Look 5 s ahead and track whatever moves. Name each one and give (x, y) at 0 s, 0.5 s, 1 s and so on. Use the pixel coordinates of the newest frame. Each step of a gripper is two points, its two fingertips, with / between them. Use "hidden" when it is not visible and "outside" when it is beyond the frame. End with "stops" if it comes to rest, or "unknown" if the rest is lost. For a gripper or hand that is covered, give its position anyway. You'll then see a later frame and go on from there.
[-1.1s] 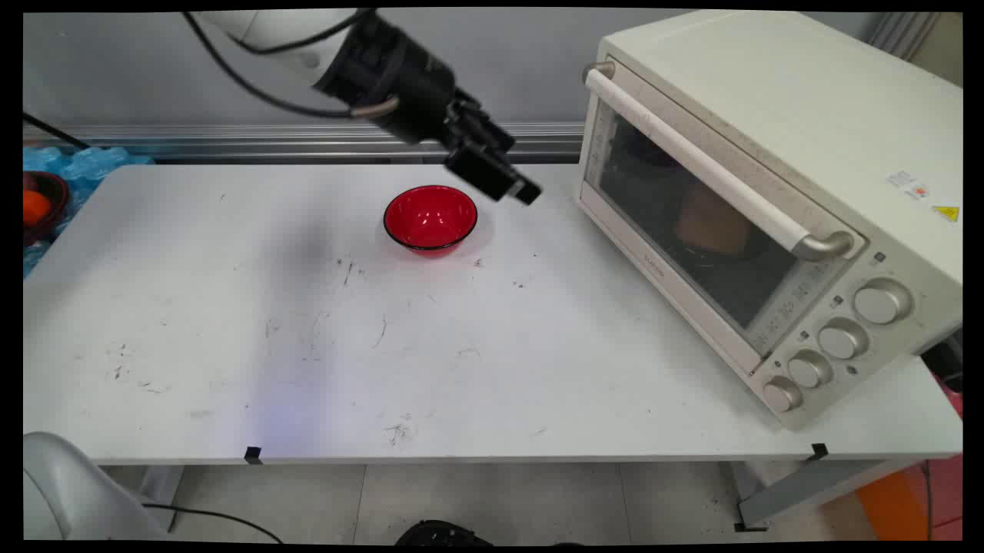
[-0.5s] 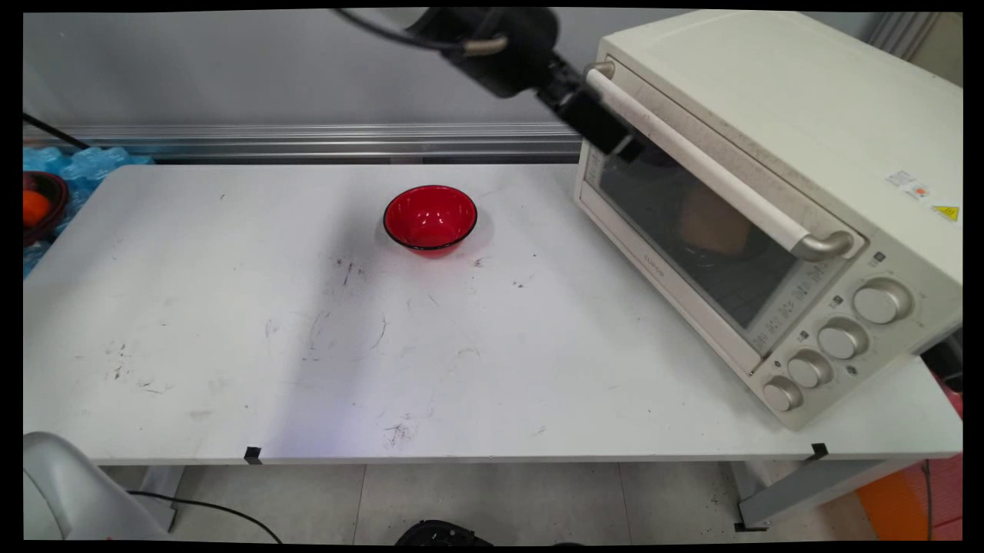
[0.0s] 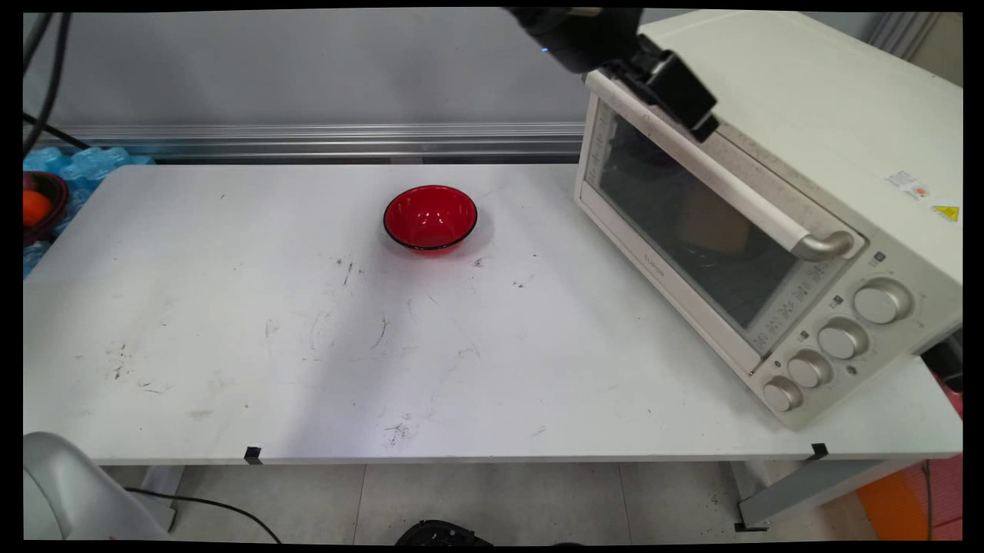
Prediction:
toaster oven door: (696, 214) (696, 214) (696, 214) (695, 214) (693, 215) (685, 219) (673, 227) (662, 236) (650, 244) (639, 256) (631, 265)
black robot gripper: (706, 132)/(696, 121) (728, 123)/(717, 114) (715, 120)/(706, 112) (715, 138)/(706, 131) (715, 157)/(706, 149) (698, 174)/(688, 165) (678, 195)/(669, 186) (659, 217)/(650, 207) (640, 238)/(630, 229) (623, 259)/(614, 249) (608, 275)/(599, 266)

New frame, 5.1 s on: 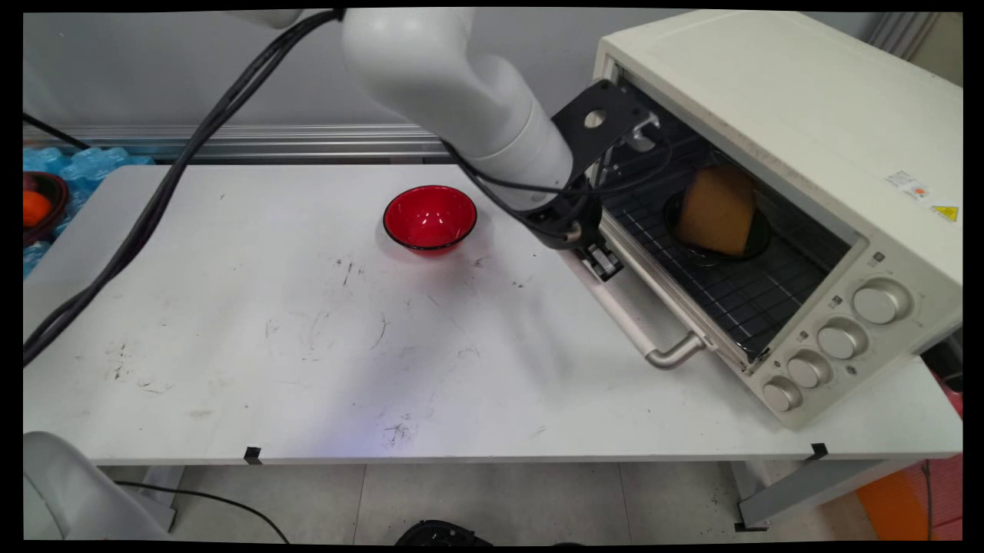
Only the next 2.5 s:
toaster oven door: (629, 267) (622, 276) (615, 283) (610, 291) (606, 297) (604, 300)
black robot gripper: (604, 280)/(595, 270) (590, 295)/(581, 286) (572, 307)/(563, 298) (553, 313)/(544, 304) (537, 313)/(527, 303) (527, 310)/(518, 301)

